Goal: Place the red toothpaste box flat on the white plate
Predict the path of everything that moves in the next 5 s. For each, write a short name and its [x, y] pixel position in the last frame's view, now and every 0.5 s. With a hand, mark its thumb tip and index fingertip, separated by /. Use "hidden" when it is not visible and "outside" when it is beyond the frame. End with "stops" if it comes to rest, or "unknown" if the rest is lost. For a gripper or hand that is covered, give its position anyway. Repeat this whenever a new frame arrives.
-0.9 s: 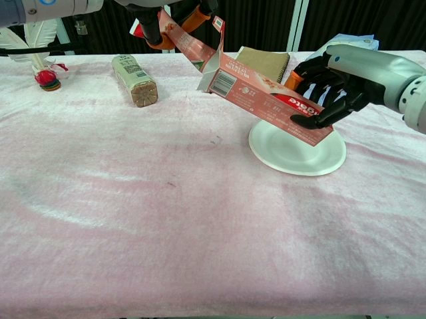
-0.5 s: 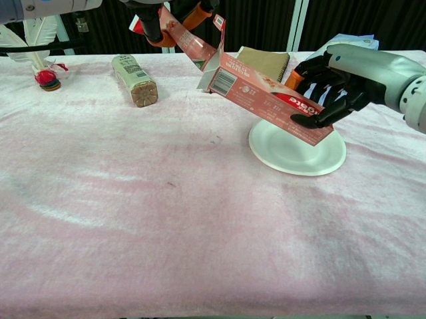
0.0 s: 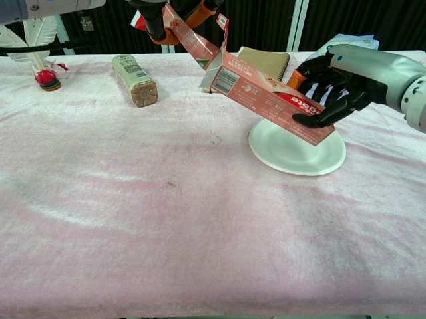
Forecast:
red toothpaste box: [271, 96] [269, 93] [267, 76] [272, 58] [286, 43] [314, 21] [347, 9] [353, 32] [340, 84] [327, 125] [318, 141]
pink toothpaste tube: [190, 40] [190, 37] [213, 14] hidden hidden hidden hidden hidden hidden hidden hidden
left robot hand: [174, 39]/[188, 24] [176, 37]/[190, 22] [198, 12]/[209, 6] outside outside outside outside outside outside outside outside
right robot hand: [294, 117]/[289, 86] [291, 115]/[287, 84] [288, 101]/[289, 70] [290, 85]/[295, 55] [300, 69]/[308, 41] [313, 45]/[326, 19] outside outside [352, 109]/[361, 79] [343, 142]/[342, 113] [343, 141]/[339, 98]

